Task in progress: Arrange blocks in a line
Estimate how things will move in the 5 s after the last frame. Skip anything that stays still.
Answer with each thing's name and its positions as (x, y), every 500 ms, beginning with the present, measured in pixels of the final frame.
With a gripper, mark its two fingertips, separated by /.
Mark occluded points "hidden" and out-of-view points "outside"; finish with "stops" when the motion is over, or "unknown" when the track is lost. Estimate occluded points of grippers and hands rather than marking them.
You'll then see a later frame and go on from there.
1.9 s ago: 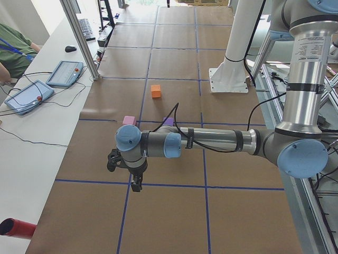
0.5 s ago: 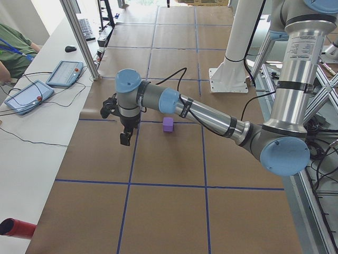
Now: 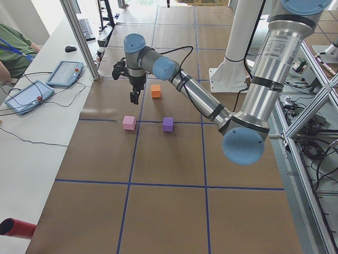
orange cube: (156, 91) (156, 91) (156, 91) (156, 91) (156, 91) (156, 91) (156, 90) (156, 88) (155, 86) (154, 91) (150, 105)
robot's left gripper: (137, 103)/(142, 89) (152, 84)/(155, 73) (158, 82)/(159, 72) (155, 87)/(155, 78) (154, 91)/(154, 83) (155, 94)/(155, 85) (156, 95)/(156, 87) (157, 89)/(157, 84) (161, 81)/(161, 76) (150, 94)/(151, 89) (147, 109)/(148, 103)

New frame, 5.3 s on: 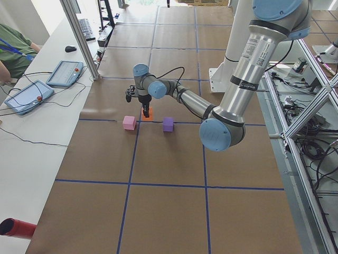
orange cube: (147, 114) (148, 118) (149, 122) stops
robot's left gripper: (148, 117)/(148, 111) (150, 124)/(150, 118) (150, 124)/(150, 119) (149, 125)/(150, 117) (149, 124)/(150, 113) (146, 106)/(147, 95) (127, 110)/(135, 99) (125, 153)/(135, 138) (138, 181)/(145, 164) (145, 188)/(150, 169) (146, 188)/(149, 169)

